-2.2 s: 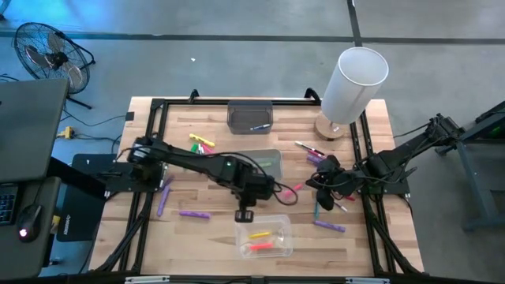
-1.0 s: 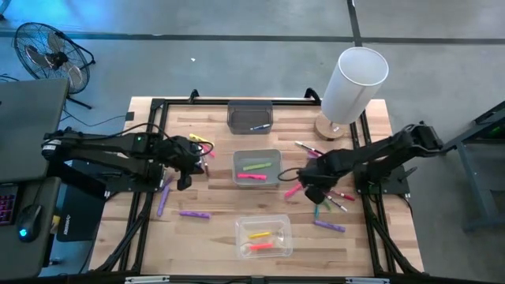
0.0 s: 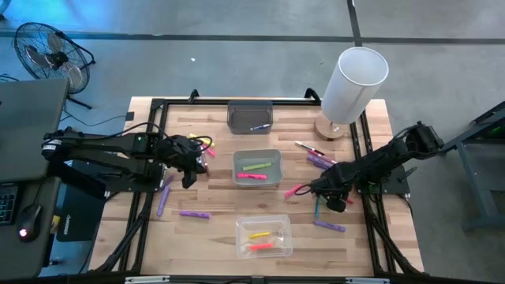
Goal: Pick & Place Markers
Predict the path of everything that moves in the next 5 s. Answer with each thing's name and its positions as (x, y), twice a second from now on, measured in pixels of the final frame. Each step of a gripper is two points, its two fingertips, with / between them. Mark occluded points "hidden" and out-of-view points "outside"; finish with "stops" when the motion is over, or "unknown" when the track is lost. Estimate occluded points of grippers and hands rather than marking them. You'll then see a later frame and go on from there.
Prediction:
robot's left gripper: (206, 171)/(206, 171) (208, 171)/(208, 171) (208, 171)/(208, 171) (208, 171)/(208, 171) (209, 167)/(209, 167) (208, 162)/(208, 162) (197, 152)/(197, 152) (197, 150)/(197, 150) (199, 146)/(200, 149) (203, 141)/(206, 147) (198, 141)/(203, 145)
robot's right gripper: (343, 192)/(344, 188) (342, 194)/(344, 189) (338, 196)/(339, 192) (337, 194)/(338, 191) (337, 188)/(337, 187) (324, 166)/(325, 165) (257, 131)/(257, 130) (243, 110)/(244, 108) (249, 113)/(252, 107) (257, 134)/(258, 131) (263, 149)/(265, 147)

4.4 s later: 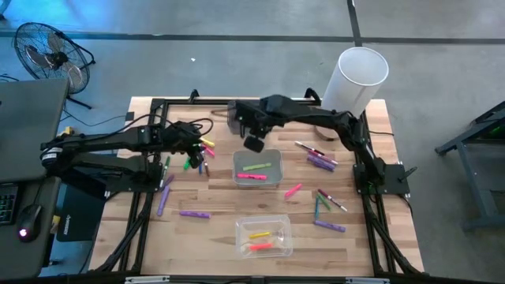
thick green marker: (190, 156) (190, 156) (190, 156) (190, 156) (184, 160) (182, 160) (198, 162) (228, 167) (258, 171) (264, 171) (264, 171)
thick purple marker: (163, 200) (163, 200) (163, 200) (163, 200) (163, 200) (163, 200) (166, 201) (171, 202) (176, 203) (179, 204) (180, 204)
robot's left gripper: (203, 141)/(206, 147) (200, 139)/(205, 144) (190, 151)/(196, 155) (184, 153)/(190, 157) (184, 156)/(190, 159) (184, 159)/(187, 160) (197, 151)/(199, 152) (242, 156)/(243, 159) (260, 161)/(262, 167) (265, 164)/(268, 171) (245, 200)/(245, 200)
robot's right gripper: (257, 130)/(259, 127) (260, 146)/(262, 143) (281, 152)/(283, 151) (286, 159)/(287, 158) (286, 158)/(287, 157) (295, 169)/(295, 169) (307, 190)/(307, 190) (315, 197)/(315, 197) stops

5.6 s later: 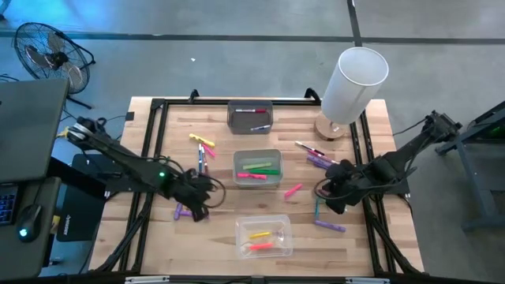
slim green highlighter: (324, 202) hidden hidden hidden hidden hidden hidden hidden hidden (306, 208) hidden
robot's right gripper: (322, 190)/(322, 190) (336, 195)/(337, 194) (327, 209)/(331, 206) (326, 209)/(329, 206) (323, 207)/(326, 204) (322, 209)/(325, 207) (322, 211)/(325, 209) (322, 211)/(325, 209) (320, 209)/(322, 208) (317, 205)/(318, 204) (280, 224)/(280, 222)

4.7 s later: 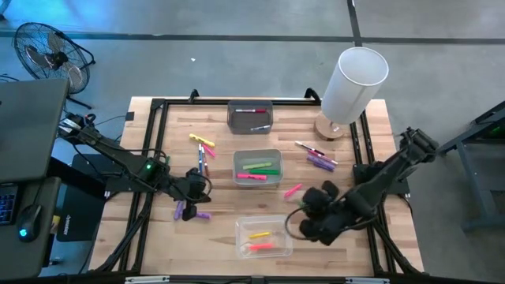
slim green highlighter: (306, 208) hidden hidden (275, 239) stops
white marker with blue cap: (200, 159) (200, 159) (200, 159) (200, 159) (200, 159) (200, 159) (199, 159) (197, 157) (198, 148) (200, 138) hidden
robot's left gripper: (211, 201)/(211, 201) (213, 202)/(213, 202) (213, 202)/(213, 202) (213, 190)/(214, 192) (208, 180)/(214, 186) (192, 159)/(200, 161) (194, 160)/(203, 161) (193, 164)/(201, 165) (191, 160)/(192, 161) (193, 146)/(194, 146) (236, 111)/(237, 112)
robot's right gripper: (303, 208)/(304, 207) (273, 237)/(274, 236) (277, 242)/(277, 234) (299, 215)/(299, 215) (297, 201)/(297, 201) (293, 187)/(293, 187) (292, 186)/(292, 186) (293, 183)/(293, 183) (294, 184)/(294, 184) (304, 178)/(304, 178) (312, 178)/(312, 178)

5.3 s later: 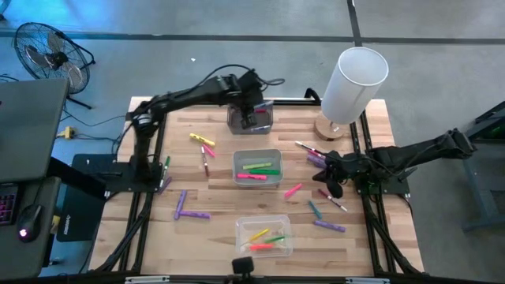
slim pink highlighter: (293, 190) (293, 190) (293, 190) (293, 190) (293, 190) (293, 190) (293, 190) (286, 194) (279, 198) hidden (264, 222)
robot's left gripper: (252, 109)/(252, 110) (251, 108)/(253, 114) (258, 109)/(260, 115) (256, 158)/(256, 158) (219, 174)/(219, 174) (213, 172)/(213, 172) (214, 170)/(214, 170) (213, 172)/(213, 172) (213, 174)/(213, 174) (212, 177)/(212, 177) (211, 180)/(212, 183)
robot's right gripper: (312, 179)/(312, 179) (314, 182)/(314, 182) (311, 171)/(311, 171) (307, 166)/(307, 166) (302, 182)/(302, 182) (299, 192)/(298, 187) (297, 192)/(295, 188) (303, 190)/(303, 189) (281, 205)/(281, 203) (272, 237)/(271, 236) (272, 234)/(272, 228)

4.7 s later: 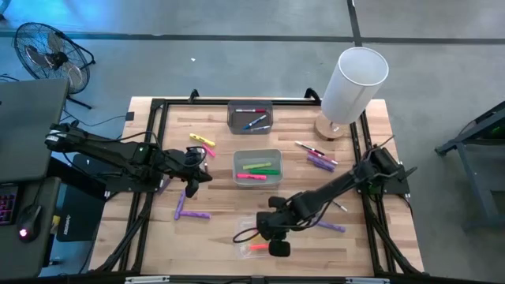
thick purple marker: (195, 214) (195, 214) (195, 214) hidden hidden hidden hidden hidden (258, 168) stops
robot's left gripper: (212, 179)/(212, 179) (212, 176)/(213, 181) (211, 190)/(211, 197) (203, 214)/(202, 220) (201, 215)/(201, 219) (223, 206)/(223, 209) (255, 156)/(255, 159) (262, 156)/(263, 162) (264, 153)/(265, 163) (245, 179)/(245, 180) (221, 179)/(221, 179)
robot's right gripper: (270, 235)/(270, 232) (276, 227)/(276, 225) (297, 208)/(297, 208) (315, 195)/(315, 195) (319, 200)/(319, 200) (319, 199)/(319, 199) (317, 194)/(317, 194) (315, 189)/(315, 189) (314, 188)/(314, 188) (315, 189)/(315, 189) (327, 199)/(327, 199)

